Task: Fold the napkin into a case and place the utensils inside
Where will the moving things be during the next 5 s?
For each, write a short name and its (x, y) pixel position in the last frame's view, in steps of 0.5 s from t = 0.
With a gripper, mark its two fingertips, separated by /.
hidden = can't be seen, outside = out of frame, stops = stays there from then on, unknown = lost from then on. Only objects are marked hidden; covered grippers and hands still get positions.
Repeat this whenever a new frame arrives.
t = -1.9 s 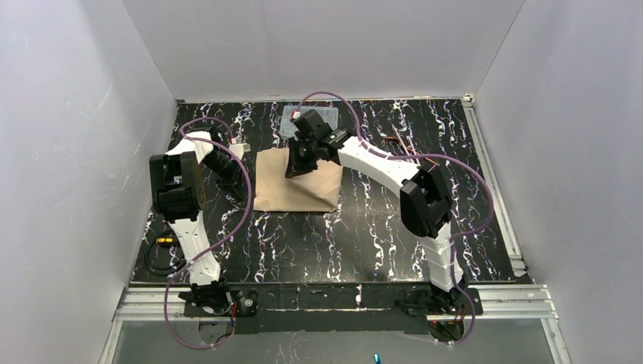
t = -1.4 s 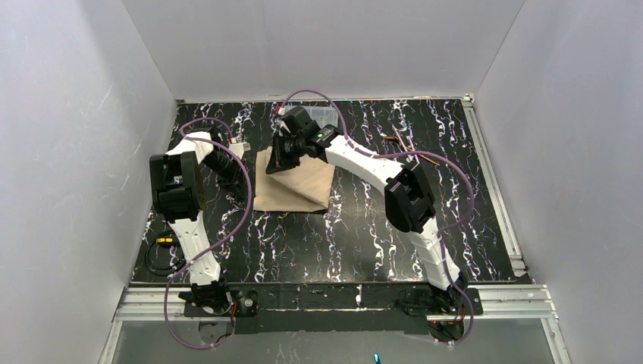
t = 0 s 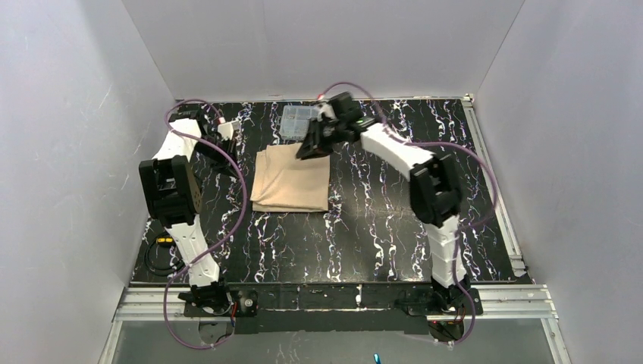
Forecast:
left gripper: (230, 176)/(236, 174) (271, 188)/(276, 187) (267, 204)/(271, 203) (266, 205)/(270, 203) stops
right gripper: (296, 156)/(302, 159) (312, 199)/(317, 201) (311, 204)/(315, 206) (307, 208)/(310, 210) (313, 193)/(316, 196) (319, 152)/(322, 155) (320, 151)/(323, 155) (322, 151)/(325, 155) (323, 170)/(326, 173) (309, 209)/(312, 212) (307, 215)/(310, 218)

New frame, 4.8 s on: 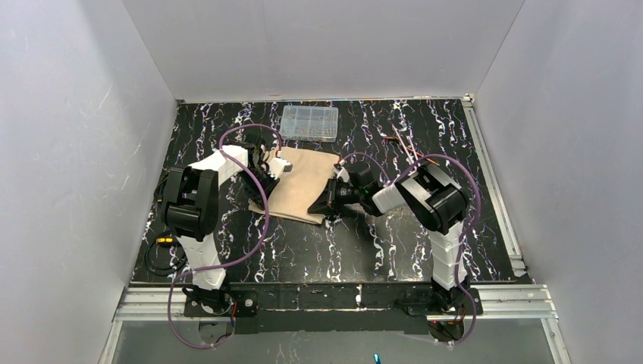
left gripper: (261, 205)/(265, 204) (260, 205)/(264, 204) (252, 201)/(256, 200) (240, 170)/(247, 170) (261, 160)/(268, 159) (272, 153)/(278, 153) (275, 155)/(279, 155) (275, 155)/(279, 155) (272, 149)/(276, 149) (281, 154)/(284, 154) (291, 174)/(294, 173)
right gripper: (307, 210)/(310, 213) (305, 224)/(308, 227) (305, 224)/(308, 227) (303, 217)/(306, 220) (291, 188)/(294, 191) (296, 201)/(299, 204) (296, 203)/(299, 206) (296, 204)/(299, 207) (295, 204)/(298, 207) (294, 203)/(299, 206) (322, 173)/(331, 180)

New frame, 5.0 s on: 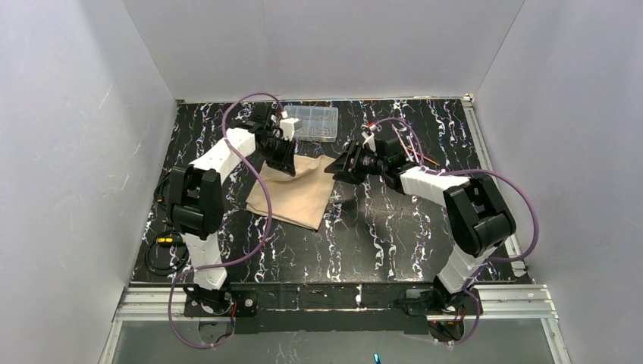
left gripper: (291, 176)/(294, 175) (301, 192)/(304, 191) (303, 204)/(306, 203) (303, 211)/(308, 210) (288, 206)/(293, 205) (259, 198)/(265, 198) (255, 204)/(260, 204) stops
right gripper: (325, 170)/(334, 178) (336, 175)/(343, 183) (340, 174)/(345, 179) (338, 167)/(342, 171) (338, 165)/(342, 169) (333, 175)/(338, 179) (321, 198)/(329, 202) (317, 210)/(325, 214) (297, 211)/(305, 213) (303, 220)/(310, 222) (306, 223)/(312, 225)

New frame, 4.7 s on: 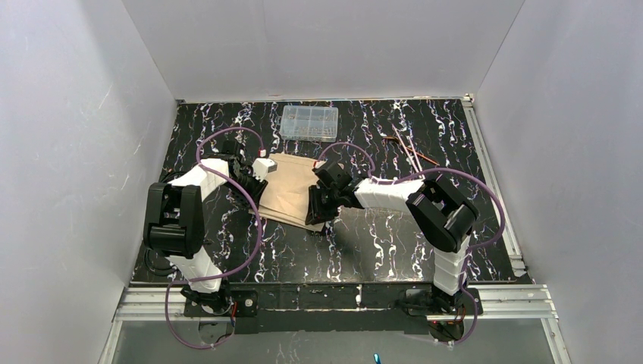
right gripper: (305, 222)/(311, 224) (307, 223)/(312, 225) (309, 223)/(314, 225) (312, 221)/(317, 223) (323, 217)/(330, 222) (327, 213)/(334, 218) (325, 185)/(330, 188) (324, 173)/(327, 175) (327, 168)/(330, 171) (331, 167)/(334, 170) (336, 166)/(339, 168)

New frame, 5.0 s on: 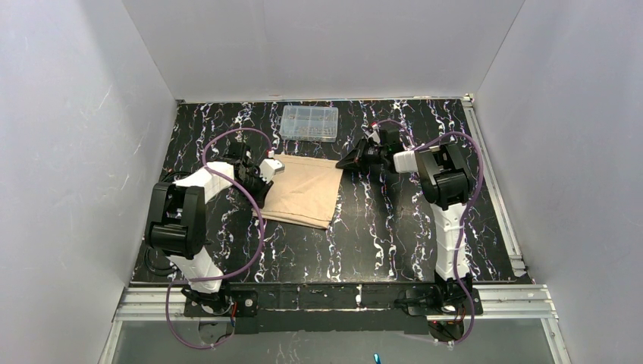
beige cloth napkin: (299, 190) (299, 190) (299, 190) (299, 190) (299, 190) (299, 190) (299, 190) (299, 190) (299, 190) (297, 190) (291, 222)
left gripper: (258, 207)/(262, 207) (249, 193)/(256, 192) (243, 186)/(254, 183) (248, 215)/(263, 207) (256, 209)/(263, 204) (258, 217)/(264, 210) (258, 218)/(263, 212) (258, 217)/(262, 212) (257, 215)/(261, 212) (257, 212)/(261, 209) (254, 221)/(257, 218)
right gripper: (336, 166)/(339, 168) (337, 162)/(341, 165) (329, 162)/(336, 165) (317, 194)/(330, 199) (324, 189)/(338, 204) (316, 223)/(325, 224) (312, 234)/(319, 230) (311, 230)/(317, 227) (310, 226)/(314, 223) (311, 223)/(315, 220) (316, 235)/(320, 232)

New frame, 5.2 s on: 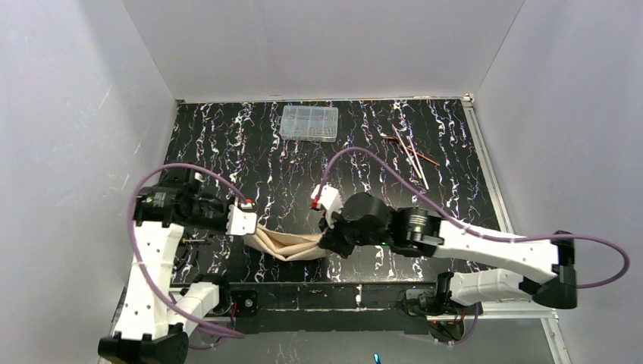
beige cloth napkin: (287, 244) (285, 232) (286, 208) stops
left gripper: (251, 229)/(254, 226) (254, 198)/(258, 196) (259, 169)/(264, 167) (256, 169)/(262, 167) (267, 162)/(274, 160) (316, 180)/(322, 180) stops
right gripper: (320, 244)/(323, 241) (327, 214)/(330, 213) (328, 178)/(333, 179) (326, 173)/(333, 175) (323, 187)/(328, 190) (333, 190)/(338, 194) (326, 204)/(331, 207) (321, 213)/(325, 216) (318, 218)/(321, 221) stops

